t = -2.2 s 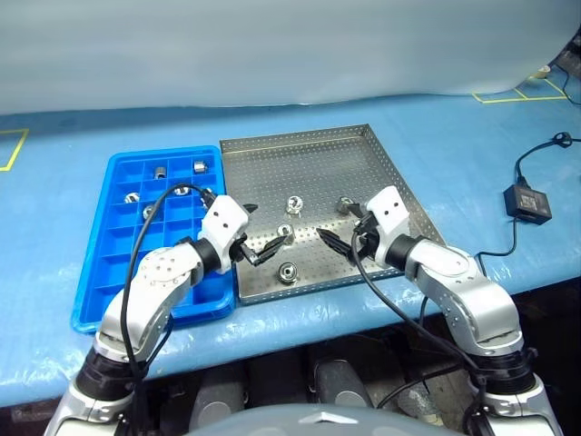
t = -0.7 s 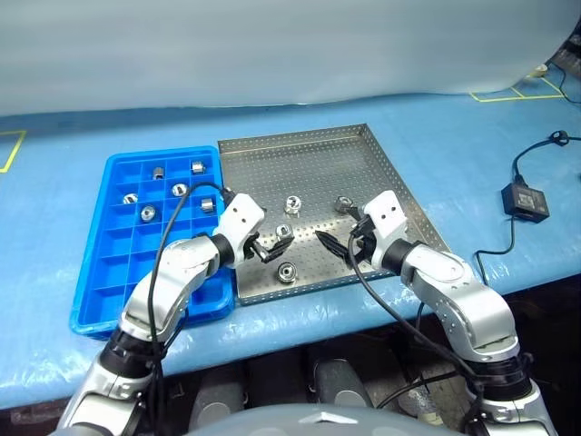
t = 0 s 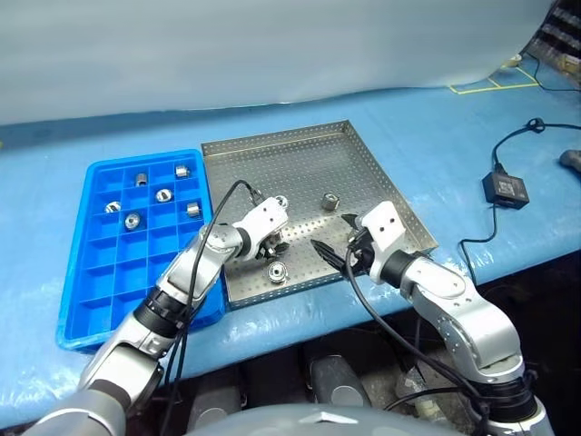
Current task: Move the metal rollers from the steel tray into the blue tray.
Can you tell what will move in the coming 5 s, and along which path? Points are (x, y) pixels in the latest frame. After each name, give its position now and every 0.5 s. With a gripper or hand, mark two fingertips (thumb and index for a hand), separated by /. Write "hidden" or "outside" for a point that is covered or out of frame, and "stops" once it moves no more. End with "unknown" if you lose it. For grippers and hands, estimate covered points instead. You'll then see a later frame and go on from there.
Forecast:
metal roller: (273, 234) (262, 227) (202, 206) (155, 220) (167, 227) hidden (152, 242) (148, 243) (144, 245) (143, 245) hidden
metal roller: (277, 272) (277, 272) (288, 272) (301, 273) (302, 273) (302, 273) (290, 273) (283, 264) (279, 254) (239, 231) (182, 232)
metal roller: (281, 203) (280, 204) (295, 205) (312, 206) (313, 206) (313, 206) (298, 205) (291, 205) (288, 205) (293, 205) (309, 206)
metal roller: (355, 238) (353, 238) hidden hidden hidden hidden (368, 242) hidden hidden hidden hidden
metal roller: (330, 202) (330, 202) (346, 206) (365, 211) hidden hidden (345, 205) (342, 205) (339, 204) (338, 203) hidden
metal roller: hidden hidden (399, 230) (418, 239) (419, 240) (419, 240) hidden hidden hidden (399, 229) (416, 238)
left gripper: (271, 223)/(290, 245) (260, 220)/(275, 231) (200, 197)/(220, 205) (148, 214)/(168, 218) (120, 223)/(165, 218) (171, 196)/(224, 201) (261, 219)/(294, 242) (276, 232)/(300, 254) (274, 237)/(293, 254) (235, 222)/(255, 234) (175, 224)/(198, 232)
right gripper: (341, 216)/(310, 240) (329, 213)/(300, 239) (292, 211)/(270, 245) (295, 210)/(274, 242) (304, 207)/(281, 236) (315, 210)/(292, 238) (340, 219)/(313, 247) (343, 220)/(315, 248) (340, 220)/(313, 247) (324, 216)/(299, 243) (303, 211)/(281, 242)
human hand: outside outside outside outside (554, 365)/(544, 370) (543, 344)/(538, 352) (522, 319)/(511, 315) (515, 311)/(501, 306) (512, 307)/(497, 305) (515, 311)/(504, 317) (529, 325)/(526, 344)

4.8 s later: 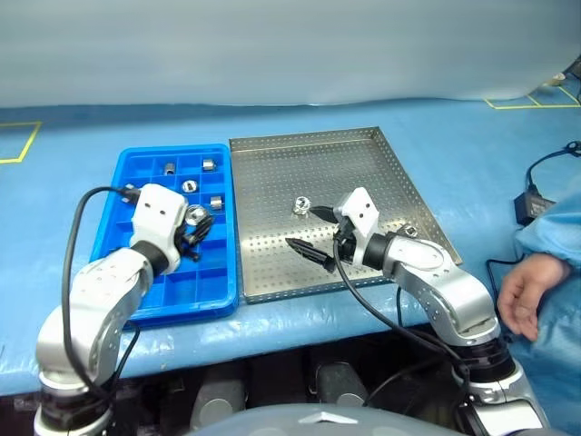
metal roller: hidden (178, 227) (177, 228) hidden (157, 232) (142, 240) (140, 241) (142, 240) (171, 221) (284, 202) (291, 214)
metal roller: (195, 216) (166, 249) (167, 252) hidden (147, 263) (135, 272) hidden hidden (168, 252) (172, 250) (163, 255)
metal roller: (301, 205) (318, 207) (319, 207) (319, 207) (299, 205) (283, 204) (271, 198) (246, 196) (162, 243) (128, 266) (119, 282)
metal roller: hidden (370, 213) (370, 213) (370, 213) (351, 207) (336, 203) (334, 203) (336, 203) (366, 213) (374, 215) (365, 212)
metal roller: (408, 233) (425, 243) (426, 243) hidden (404, 233) (389, 224) (387, 224) (389, 225) (420, 243) (427, 247) (419, 242)
left gripper: (190, 208)/(213, 217) (158, 243)/(181, 249) (143, 238)/(188, 246) (209, 195)/(252, 210) (273, 188)/(298, 206) (278, 196)/(296, 213) (264, 193)/(283, 206) (237, 192)/(259, 204) (153, 239)/(179, 245) (118, 263)/(141, 271) (166, 241)/(192, 252)
right gripper: (309, 209)/(285, 239) (297, 214)/(277, 246) (297, 214)/(276, 245) (308, 211)/(285, 241) (325, 216)/(299, 244) (326, 219)/(298, 247) (324, 220)/(297, 248) (322, 220)/(296, 246) (287, 222)/(265, 253) (283, 223)/(263, 255) (299, 222)/(276, 252)
human hand: (520, 315)/(516, 332) (539, 336)/(537, 356) (537, 335)/(537, 354) (575, 283)/(554, 276) (398, 133)/(387, 126) (323, 128)/(314, 123) (252, 140)/(246, 141) (183, 166)/(179, 168) (180, 220)/(167, 215) (289, 201)/(281, 195) (375, 237)/(369, 230)

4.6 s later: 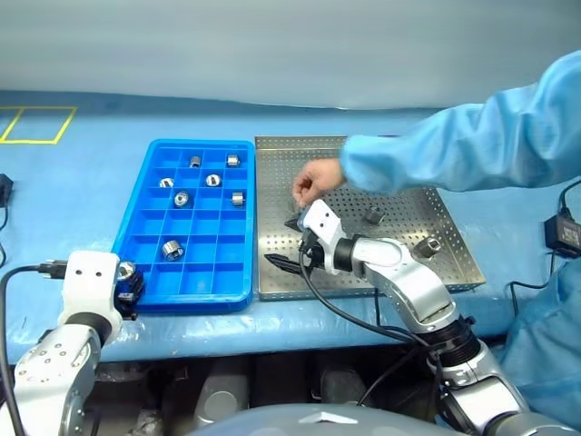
metal roller: (299, 213) (289, 214) (279, 215) (269, 216) (260, 217) (243, 214) (203, 208) (166, 205) hidden hidden (120, 237)
metal roller: (172, 250) (160, 257) (147, 265) (137, 272) (131, 276) (136, 273) (149, 265) (161, 257) (163, 255) (164, 254) hidden
metal roller: (125, 271) (117, 287) (109, 303) (99, 314) (93, 320) (93, 320) hidden (122, 293) (125, 291) hidden (107, 304)
metal roller: (374, 215) (362, 211) (349, 207) (339, 204) (332, 202) (338, 203) (351, 207) (362, 210) (365, 211) (363, 211) (350, 206)
metal roller: (428, 247) (416, 240) (404, 233) (392, 227) (385, 223) (390, 226) (404, 233) (416, 239) (420, 240) (418, 239) (408, 233)
left gripper: (113, 266)/(141, 273) (185, 231)/(211, 245) (257, 197)/(281, 216) (268, 196)/(288, 214) (256, 206)/(274, 221) (237, 208)/(255, 219) (195, 204)/(217, 211) (149, 201)/(179, 206) (131, 197)/(174, 200) (204, 182)/(240, 194) (273, 201)/(298, 223)
right gripper: (284, 223)/(264, 255) (304, 222)/(280, 251) (324, 220)/(296, 247) (328, 220)/(301, 246) (327, 218)/(298, 245) (316, 216)/(289, 245) (294, 217)/(273, 250) (284, 218)/(264, 253) (288, 215)/(267, 248) (318, 206)/(293, 232) (361, 211)/(337, 227)
human hand: (304, 203)/(297, 200) (400, 250)/(395, 241) (496, 297)/(493, 282) (506, 296)/(504, 281) (499, 288)/(496, 272) (504, 292)/(500, 277) (517, 306)/(513, 291) (528, 319)/(525, 303) (531, 322)/(528, 307) (529, 316)/(525, 301) (460, 249)/(452, 242)

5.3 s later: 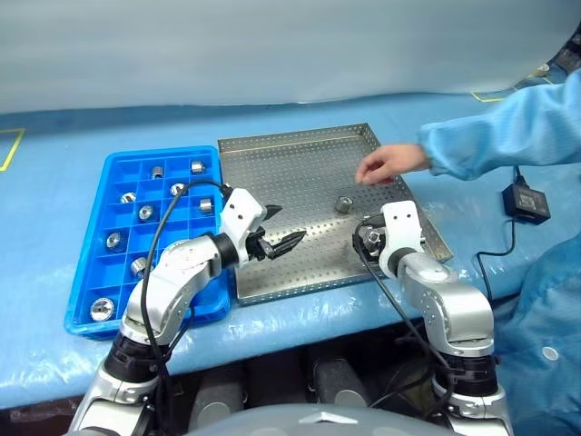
metal roller: (114, 240) (114, 240) (114, 240) hidden (144, 222) (147, 220) (149, 218) (152, 211) (131, 226) stops
metal roller: (141, 267) (141, 267) (142, 266) hidden hidden hidden hidden hidden (152, 256) stops
metal roller: (103, 309) (103, 309) (103, 309) hidden hidden (127, 282) (129, 281) (135, 277) (116, 292) stops
metal roller: (371, 238) (372, 239) (353, 223) (266, 209) (212, 210) (201, 214) (207, 222) (210, 222) (189, 230) (184, 231) hidden
metal roller: (344, 204) (344, 204) (344, 204) (361, 210) (370, 214) (375, 216) (377, 217) (388, 221) hidden (321, 179) (310, 218)
metal roller: hidden hidden (400, 229) (415, 239) (425, 246) (429, 250) (431, 252) (437, 255) (416, 242) stops
left gripper: (282, 208)/(306, 232) (282, 208)/(306, 232) (266, 205)/(291, 227) (194, 218)/(230, 230) (164, 229)/(205, 239) (166, 234)/(207, 244) (174, 234)/(215, 245) (210, 207)/(248, 219) (244, 193)/(275, 210) (248, 199)/(278, 216) (229, 201)/(262, 215)
right gripper: (383, 221)/(355, 235) (381, 231)/(360, 239) (360, 214)/(343, 227) (273, 201)/(254, 217) (219, 200)/(199, 217) (208, 203)/(187, 220) (207, 188)/(189, 208) (290, 176)/(269, 193) (355, 191)/(327, 201) (370, 195)/(342, 205) (355, 189)/(327, 200)
human hand: (365, 181)/(358, 180) (378, 184)/(373, 178) (521, 253)/(505, 245) (537, 271)/(521, 261) (548, 284)/(531, 273) (553, 292)/(536, 280) (556, 296)/(539, 284) (524, 272)/(514, 261) (391, 188)/(381, 183) (332, 184)/(321, 175) (331, 158)/(325, 154)

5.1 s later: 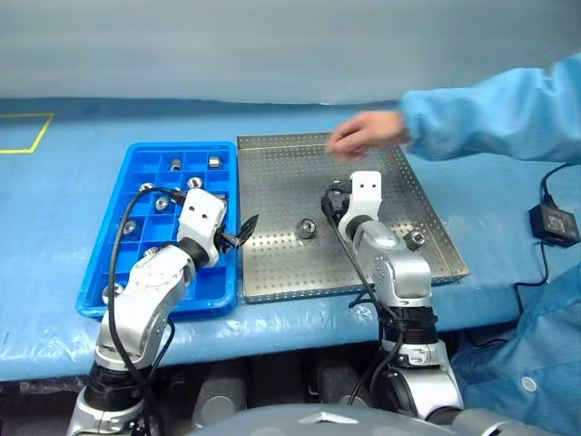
metal roller: (130, 228) (131, 227) (129, 228) (145, 220) (139, 223) (133, 226) (123, 231) (122, 231) (121, 232) (124, 231) hidden
metal roller: (153, 255) (154, 254) hidden (167, 249) (161, 252) (156, 254) (148, 259) (148, 259) (147, 260) (149, 258) hidden
metal roller: (113, 293) (114, 292) hidden (127, 282) (122, 287) (116, 291) (108, 297) (107, 298) (107, 298) (109, 297) hidden
metal roller: hidden hidden hidden (202, 221) (197, 222) (191, 224) (183, 227) (182, 229) (181, 232) hidden (194, 224)
metal roller: (307, 228) (312, 225) (305, 218) (193, 271) hidden hidden hidden hidden hidden hidden (179, 286)
metal roller: (413, 240) (413, 240) (412, 240) (426, 249) hidden hidden hidden hidden hidden (329, 221) (265, 235)
left gripper: (225, 201)/(258, 214) (222, 203)/(255, 218) (187, 213)/(224, 224) (105, 232)/(153, 238) (164, 221)/(205, 232) (223, 211)/(257, 226) (264, 206)/(294, 225) (258, 210)/(290, 227) (253, 213)/(285, 230) (223, 215)/(258, 230) (161, 222)/(202, 231)
right gripper: (351, 188)/(323, 199) (318, 214)/(300, 227) (308, 207)/(286, 218) (201, 259)/(180, 282) (273, 237)/(249, 257) (346, 215)/(318, 232) (392, 206)/(364, 222) (388, 211)/(364, 225) (385, 216)/(365, 227) (334, 212)/(315, 220) (273, 226)/(251, 243)
human hand: (333, 151)/(328, 148) (536, 302)/(537, 284) (535, 304)/(536, 284) (550, 320)/(559, 304) (544, 310)/(553, 295) (538, 299)/(547, 285) (505, 281)/(511, 268) (392, 248)/(393, 238) (279, 216)/(276, 207) (189, 208)/(182, 203) (197, 226)/(183, 221)

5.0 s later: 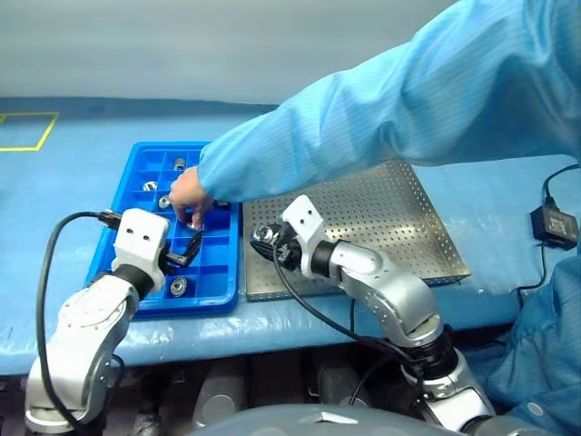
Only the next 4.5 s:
metal roller: hidden (146, 219) (138, 223) (128, 227) (129, 227) (129, 227) (138, 222) (158, 213) (163, 211) (149, 217)
metal roller: hidden (169, 250) (162, 252) (153, 256) (154, 255) (154, 256) hidden (178, 242) (182, 240) hidden
metal roller: hidden hidden hidden (113, 293) (114, 292) (114, 292) (120, 286) hidden hidden (131, 277)
metal roller: (194, 224) (275, 195) (320, 223) (319, 226) (315, 223) (308, 223) (248, 201) (214, 218) (221, 216) (205, 218)
metal roller: (179, 286) (186, 282) hidden hidden hidden hidden (182, 284) (196, 275) (200, 274) (189, 281)
metal roller: (265, 235) (224, 241) hidden hidden hidden hidden (216, 255) (230, 249) (232, 249) (223, 253)
left gripper: (161, 222)/(202, 231) (161, 226)/(202, 236) (196, 218)/(232, 231) (240, 208)/(270, 224) (240, 216)/(271, 231) (225, 217)/(258, 231) (176, 230)/(214, 241) (156, 240)/(202, 246) (159, 234)/(203, 241) (205, 212)/(241, 223)
right gripper: (273, 226)/(251, 243) (232, 231)/(213, 252) (268, 221)/(245, 241) (312, 211)/(287, 226) (319, 211)/(299, 221) (311, 212)/(292, 222) (253, 191)/(231, 205) (218, 206)/(197, 223) (221, 193)/(203, 212) (300, 203)/(279, 226)
human hand: (197, 226)/(183, 221) (281, 194)/(272, 186) (408, 250)/(404, 238) (512, 287)/(515, 271) (536, 298)/(542, 281) (535, 297)/(540, 280) (551, 300)/(559, 290) outside outside outside

